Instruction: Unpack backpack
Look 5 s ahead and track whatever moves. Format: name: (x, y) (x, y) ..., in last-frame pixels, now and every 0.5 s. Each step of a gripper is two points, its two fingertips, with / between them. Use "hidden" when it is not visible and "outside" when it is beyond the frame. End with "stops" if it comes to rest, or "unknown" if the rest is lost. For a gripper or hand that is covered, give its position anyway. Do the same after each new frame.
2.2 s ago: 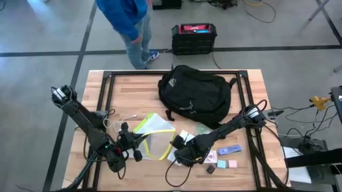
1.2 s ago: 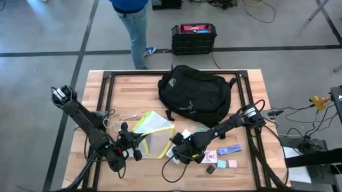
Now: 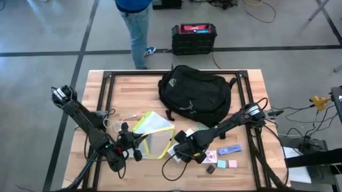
mesh zipper pouch with yellow-green trim: (151, 135) (153, 136) (158, 135) (160, 136) (162, 136) (158, 136) (163, 138) stops
white rectangular packet: (183, 146) (176, 143) (168, 144) (171, 149) (174, 151) (171, 147) (171, 150) (170, 151) (169, 151) (168, 149) (167, 147)
left gripper: (148, 134)/(148, 135) (149, 136)/(150, 137) (157, 139)/(158, 140) (161, 141)/(162, 143) (162, 142)/(162, 144) (162, 142)/(163, 144) (164, 143)/(164, 144) (165, 142)/(166, 143) (165, 142)/(166, 143) (166, 144)/(167, 145) (167, 146)/(167, 147)
right gripper: (176, 146)/(178, 151) (172, 143)/(174, 148) (167, 140)/(169, 144) (166, 139)/(169, 146) (180, 155)/(182, 161) (176, 150)/(179, 158) (179, 148)/(181, 155) (174, 156)/(176, 161) (171, 159)/(173, 163) (169, 158)/(171, 162) (167, 157)/(169, 160)

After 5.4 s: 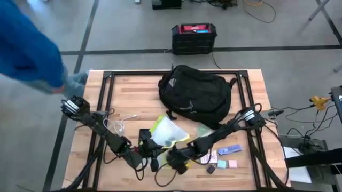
mesh zipper pouch with yellow-green trim: (167, 139) (172, 138) (183, 134) (176, 137) (175, 138) (173, 140) (169, 143) (168, 143) (165, 139) (159, 136) (159, 135)
white rectangular packet: (167, 146) (175, 137) (185, 131) (179, 132) (177, 133) (174, 136) (170, 140) (168, 141) (166, 137) (163, 133) (163, 133)
left gripper: (167, 147)/(168, 149) (169, 148)/(169, 149) (169, 143)/(169, 146) (173, 147)/(173, 149) (172, 143)/(173, 144) (169, 144)/(169, 145) (165, 147)/(165, 149) (162, 146)/(162, 148) (162, 144)/(162, 145) (162, 146)/(163, 148) (163, 148)/(164, 149)
right gripper: (166, 156)/(168, 159) (182, 154)/(184, 157) (195, 155)/(197, 158) (187, 151)/(188, 154) (182, 152)/(184, 155) (183, 148)/(185, 151) (185, 143)/(187, 147) (188, 146)/(189, 150) (188, 148)/(189, 151) (180, 140)/(182, 144) (173, 145)/(175, 149)

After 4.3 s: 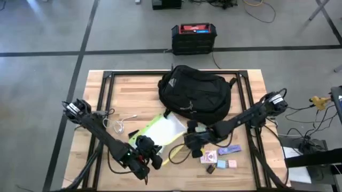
mesh zipper pouch with yellow-green trim: (159, 137) (159, 135) (159, 135) (159, 135) (160, 137) (162, 138) (167, 139) stops
white rectangular packet: (163, 134) (163, 133) (162, 132) (162, 131) (163, 132) (165, 133) (170, 133) stops
pink and white card box: (209, 156) (209, 156) (209, 156) (209, 156) (209, 156) (209, 156) hidden (206, 150) (205, 147) (197, 147) (184, 145)
left gripper: (162, 146)/(162, 147) (163, 148)/(164, 149) (164, 148)/(164, 150) (164, 148)/(165, 150) (166, 149)/(166, 150) (168, 149)/(168, 150) (170, 149)/(171, 150) stops
right gripper: (184, 137)/(186, 141) (174, 144)/(176, 148) (170, 147)/(172, 151) (166, 149)/(169, 154) (178, 150)/(181, 156) (194, 150)/(196, 158) (200, 150)/(204, 159) (199, 147)/(202, 154) (200, 143)/(201, 149) (192, 143)/(194, 149) (181, 143)/(182, 148)

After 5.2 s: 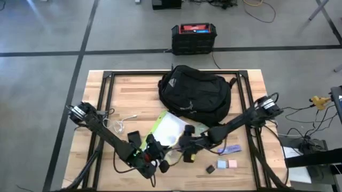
mesh zipper pouch with yellow-green trim: (166, 138) (164, 139) (164, 140) (163, 141) (161, 144) (159, 148) (158, 148) (157, 150) (156, 152) stops
white rectangular packet: (169, 133) (164, 133) (165, 134) (163, 135) (162, 137) (160, 141) (160, 141) (158, 142) (157, 144) stops
left gripper: (172, 147)/(172, 148) (172, 146)/(172, 148) (170, 149)/(171, 151) (170, 151)/(171, 152) (170, 152)/(171, 154) (170, 154)/(171, 156) (170, 156)/(171, 157) (170, 158)/(170, 159) (170, 159)/(170, 160) stops
right gripper: (176, 142)/(177, 148) (169, 135)/(169, 141) (181, 141)/(182, 149) (177, 140)/(178, 147) (177, 139)/(178, 145) (179, 138)/(180, 143) (177, 144)/(179, 148) (176, 140)/(177, 144) (177, 136)/(178, 141) (176, 142)/(177, 146) (175, 147)/(176, 151)

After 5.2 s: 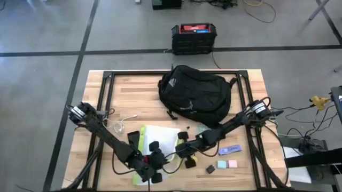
mesh zipper pouch with yellow-green trim: (157, 153) (159, 151) (163, 149) (166, 146) (166, 142) (166, 138) (166, 137) (167, 137) stops
white rectangular packet: (158, 146) (159, 144) (164, 142) (168, 141) (168, 137) (168, 133) stops
pink and white card box: hidden hidden hidden (176, 151) hidden hidden hidden (180, 141) stops
small clear bag with green item: (204, 132) (204, 132) (203, 132) (198, 133) (188, 139) (177, 145) hidden (180, 145) stops
left gripper: (169, 161)/(170, 163) (170, 158)/(171, 159) (171, 156)/(172, 158) (170, 157)/(170, 159) (170, 153)/(170, 154) (171, 149)/(171, 150) (171, 147)/(172, 149) stops
right gripper: (174, 149)/(176, 153) (194, 143)/(196, 150) (201, 130)/(202, 137) (194, 131)/(195, 135) (184, 137)/(185, 141) (174, 143)/(175, 146) (169, 143)/(170, 148) (179, 147)/(181, 154) (190, 154)/(193, 161) (199, 162)/(203, 168) (203, 163)/(207, 170)

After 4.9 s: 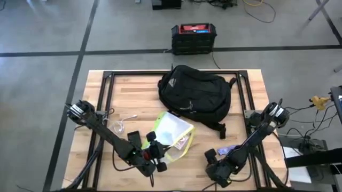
mesh zipper pouch with yellow-green trim: (169, 137) (169, 137) (163, 139) stops
white rectangular packet: (169, 131) (169, 131) (162, 133) (162, 132) stops
pink and white card box: (180, 141) (180, 141) hidden (172, 141) stops
small clear bag with green item: (179, 145) (179, 145) hidden (172, 146) stops
small black charger cube: (211, 169) (191, 150) hidden hidden hidden hidden hidden hidden hidden hidden hidden
light blue cube: hidden (222, 164) (222, 164) (222, 164) hidden hidden hidden (184, 152) (177, 149) (173, 147) (173, 147)
right gripper: (206, 167)/(212, 174) (189, 147)/(190, 153) (172, 128)/(172, 135) (188, 140)/(189, 147) (212, 157)/(214, 165) (207, 157)/(209, 165) (194, 152)/(196, 161) (183, 148)/(185, 156) (180, 146)/(182, 154) (193, 147)/(195, 156) (215, 153)/(218, 162)

